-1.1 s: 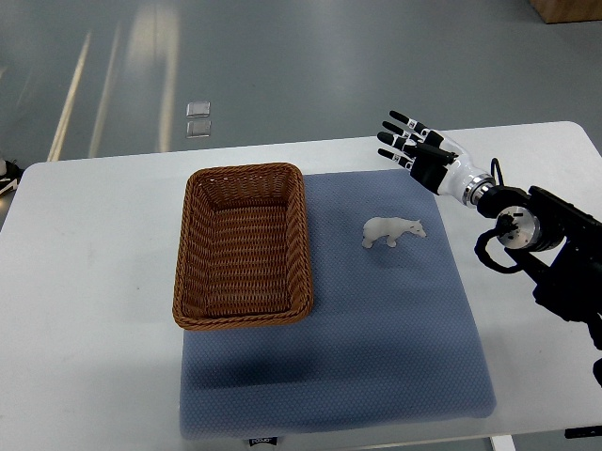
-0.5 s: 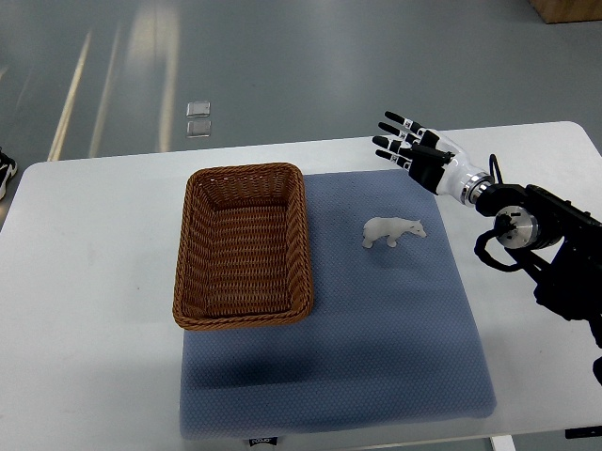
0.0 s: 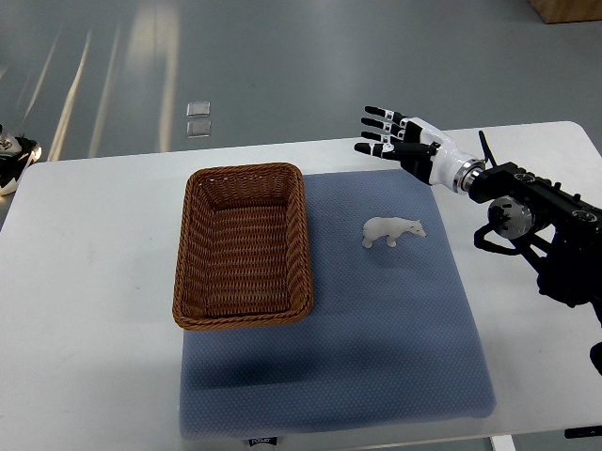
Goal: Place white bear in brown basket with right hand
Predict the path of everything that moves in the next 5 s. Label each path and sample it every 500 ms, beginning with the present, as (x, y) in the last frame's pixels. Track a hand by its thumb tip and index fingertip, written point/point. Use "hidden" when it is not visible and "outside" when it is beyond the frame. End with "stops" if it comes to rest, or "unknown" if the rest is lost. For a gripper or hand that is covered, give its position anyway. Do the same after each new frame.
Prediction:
white toy bear: (393, 231) (393, 231) (393, 231) (393, 231) (393, 231) (393, 231) (392, 228) (392, 222) (368, 206) (287, 183) (248, 203)
black and white robot hand: (357, 148)/(367, 109) (344, 187)/(337, 133) (352, 205)/(330, 153) (359, 224)/(324, 174) (375, 237)/(334, 189) (392, 244)/(353, 202) (390, 240)/(363, 217) (382, 231)/(362, 221) (360, 218)/(338, 207) (282, 196)/(256, 185) (247, 211)/(217, 189)

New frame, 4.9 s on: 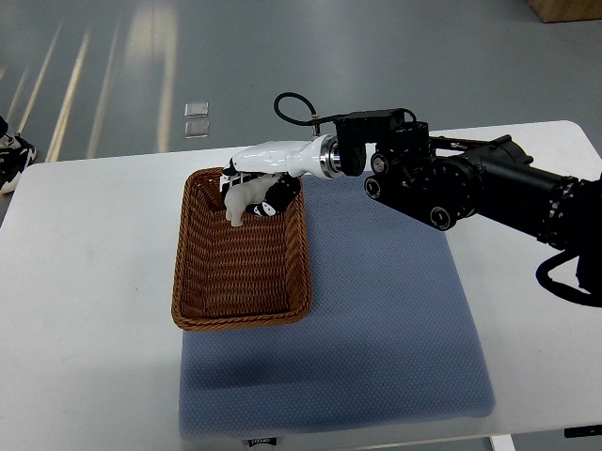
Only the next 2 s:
white toy bear: (253, 196) (229, 229) stops
black and white robot hand: (248, 210)/(223, 197) (242, 215)/(192, 156) (277, 149)/(278, 89) (337, 134)/(351, 107) (352, 133)/(366, 111)

